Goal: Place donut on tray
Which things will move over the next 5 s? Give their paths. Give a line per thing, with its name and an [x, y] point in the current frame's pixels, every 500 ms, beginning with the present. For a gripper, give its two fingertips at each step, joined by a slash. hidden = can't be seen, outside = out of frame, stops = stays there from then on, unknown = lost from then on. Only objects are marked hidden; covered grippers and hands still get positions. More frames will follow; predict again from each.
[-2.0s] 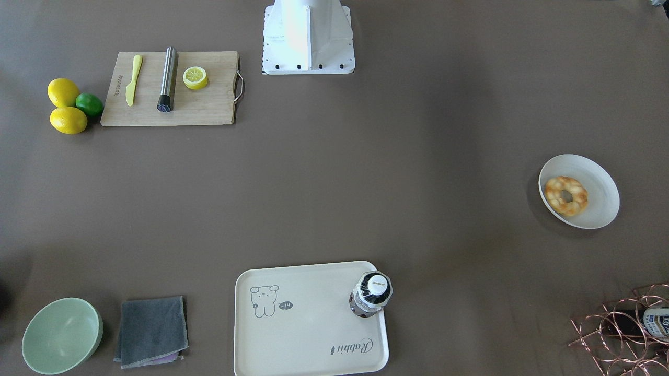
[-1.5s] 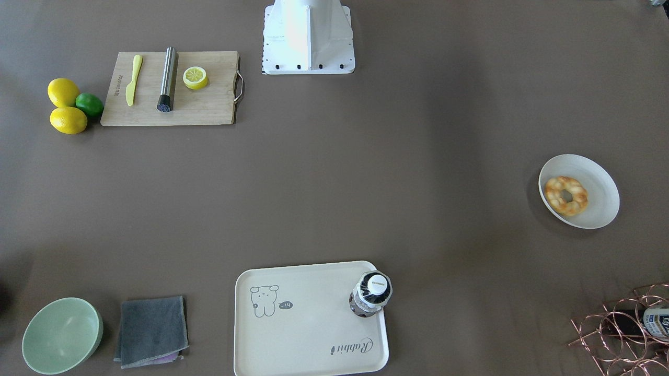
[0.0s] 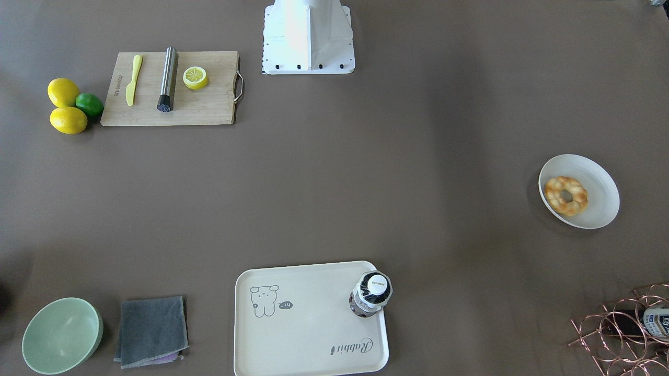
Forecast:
white plate: [579, 191] [579, 191] [579, 191] [579, 191] [579, 191] [579, 191] [578, 190] [565, 184] [523, 178] [451, 160] [358, 138]
golden braided donut: [567, 195] [567, 195] [567, 195] [567, 195] [567, 195] [567, 195] [565, 194] [554, 187] [509, 183] [437, 169] [345, 150]
robot's left gripper: outside outside outside outside/[667, 122] outside/[636, 168] [628, 193]/[594, 187] [611, 196]/[590, 193] [582, 194]/[576, 193] [559, 188]/[557, 187] [492, 160]/[491, 160] [388, 137]/[387, 137]
robot's right gripper: outside outside outside outside outside outside outside outside outside outside [81, 135]/[43, 138]

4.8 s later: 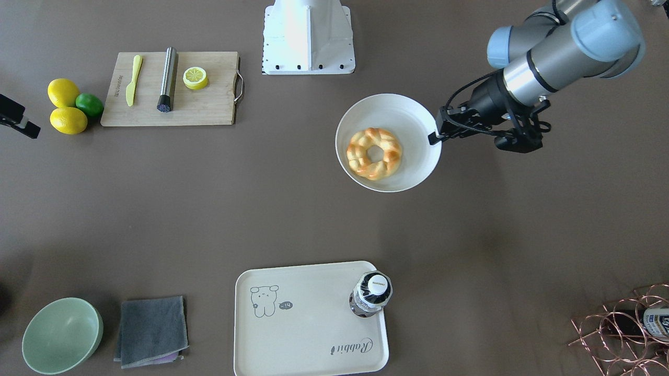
white plate: [388, 142] [313, 132] [261, 123] [247, 117] [249, 118] [250, 119] [257, 163] [266, 229] [276, 285] [284, 321] [285, 325]
golden braided donut: [374, 154] [302, 145] [252, 137] [238, 131] [244, 134] [250, 138] [255, 182] [259, 247] [265, 300] [269, 331] [270, 335]
robot's left gripper: [426, 144]/[425, 143] [348, 130]/[347, 130] [305, 120]/[303, 120] [296, 114]/[294, 114] [295, 113]/[293, 113] [308, 121]/[293, 118] [344, 128]/[307, 124] [390, 139]/[355, 138] [439, 145]/[406, 143] [472, 137]/[438, 133] [475, 136]/[442, 132]
robot's right gripper: [33, 132]/outside [147, 136]/[111, 136] [198, 126]/[167, 125] [214, 117]/[189, 115] [209, 115]/[203, 114] [212, 113]/[210, 113] [213, 124]/[210, 123] [224, 185]/[223, 185] [247, 252]/[246, 250] [264, 281]/[264, 278] [268, 285]/[266, 278]

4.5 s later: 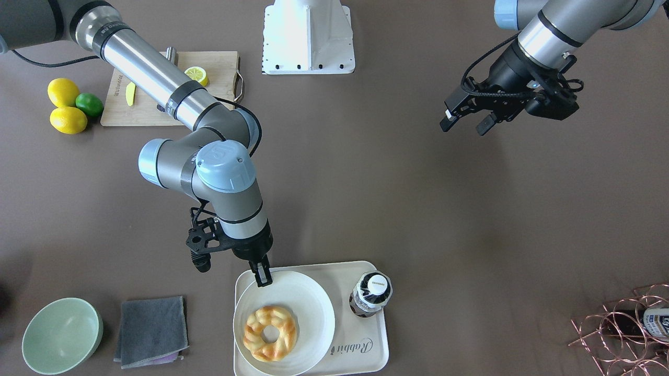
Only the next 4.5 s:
robot's left gripper: [472, 137]/[439, 133] [475, 136]/[442, 132] [485, 134]/[453, 130] [552, 135]/[515, 129] [644, 129]/[599, 121] outside/[630, 113] outside/[637, 111] outside/[654, 119] outside outside
robot's right gripper: [265, 281]/[264, 279] [268, 286]/[266, 278] [256, 285]/[239, 256] [112, 241]/[85, 226] outside outside outside outside outside outside

